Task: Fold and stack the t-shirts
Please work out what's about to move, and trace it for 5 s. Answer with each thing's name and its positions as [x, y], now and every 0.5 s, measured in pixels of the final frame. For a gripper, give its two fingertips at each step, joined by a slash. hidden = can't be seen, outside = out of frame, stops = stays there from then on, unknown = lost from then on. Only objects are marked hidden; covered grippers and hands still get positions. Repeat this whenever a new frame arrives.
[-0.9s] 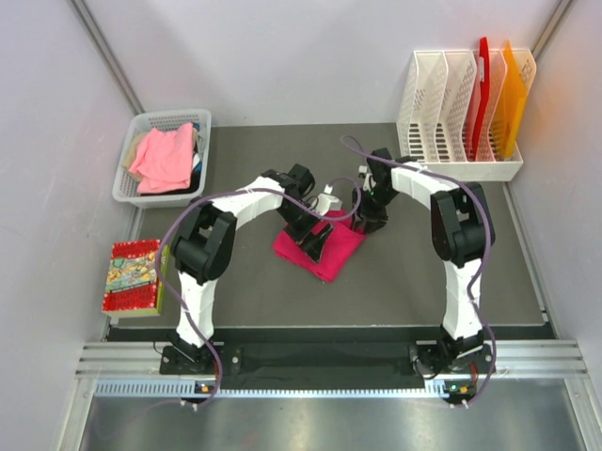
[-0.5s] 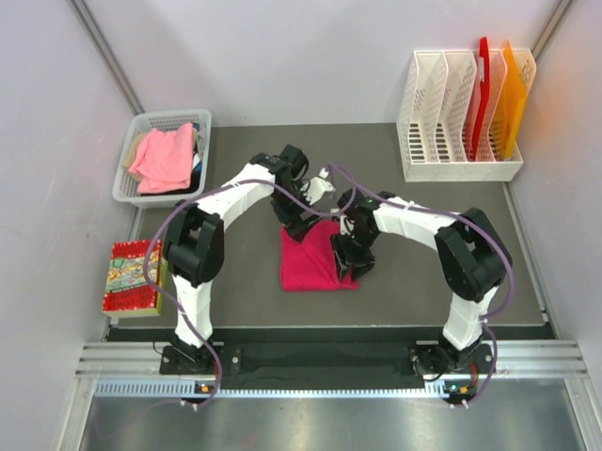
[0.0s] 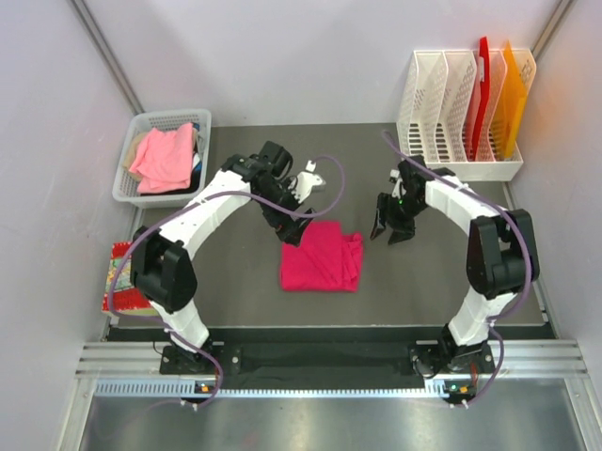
folded crimson t-shirt: [320, 257] [319, 259] [314, 260] [306, 260] [306, 260] [390, 236] [440, 223] [464, 223] [476, 223] stops
robot's left gripper: [285, 224]/[299, 245] [299, 256]/[312, 277] [301, 261]/[315, 281] [305, 254]/[319, 274] [296, 247]/[310, 268] [245, 206]/[265, 227] [231, 222]/[250, 244] [226, 225]/[245, 248] [226, 225]/[245, 248] [227, 218]/[247, 240] [227, 220]/[251, 235]
robot's right gripper: [371, 239]/[387, 243] [349, 250]/[361, 259] [339, 237]/[346, 247] [319, 240]/[325, 246] [326, 246]/[327, 247] [419, 233]/[420, 234] [460, 218]/[461, 219] [494, 222]/[495, 223] [492, 219]/[508, 227] [498, 179]/[528, 195] [384, 196]/[419, 200]

